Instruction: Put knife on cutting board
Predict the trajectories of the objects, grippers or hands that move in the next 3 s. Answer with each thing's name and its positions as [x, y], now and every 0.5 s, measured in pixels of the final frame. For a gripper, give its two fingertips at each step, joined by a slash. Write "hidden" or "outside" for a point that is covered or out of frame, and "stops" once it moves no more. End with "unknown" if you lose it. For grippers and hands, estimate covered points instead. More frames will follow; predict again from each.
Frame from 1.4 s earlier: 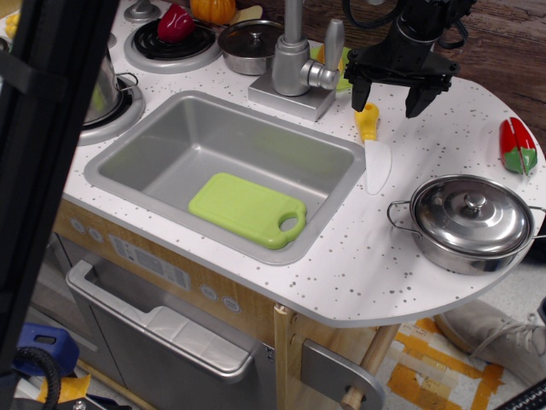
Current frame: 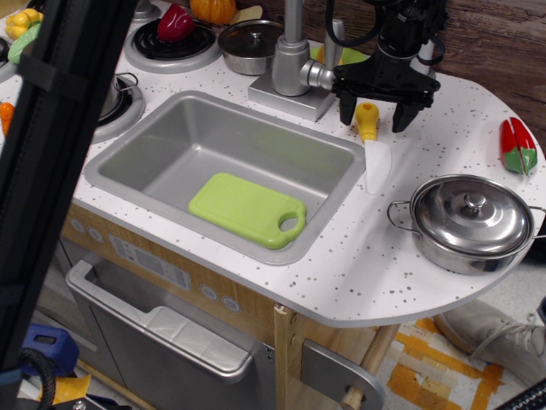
toy knife with yellow handle: [374, 149] [372, 149] [357, 146] [328, 142] [282, 158] [248, 183] [241, 193]
black robot gripper: [346, 125]/[397, 132] [351, 130]/[387, 134] [338, 127]/[370, 132] [310, 121]/[342, 127] [265, 135]/[297, 141] [232, 160]/[264, 165] [226, 170]/[258, 175]

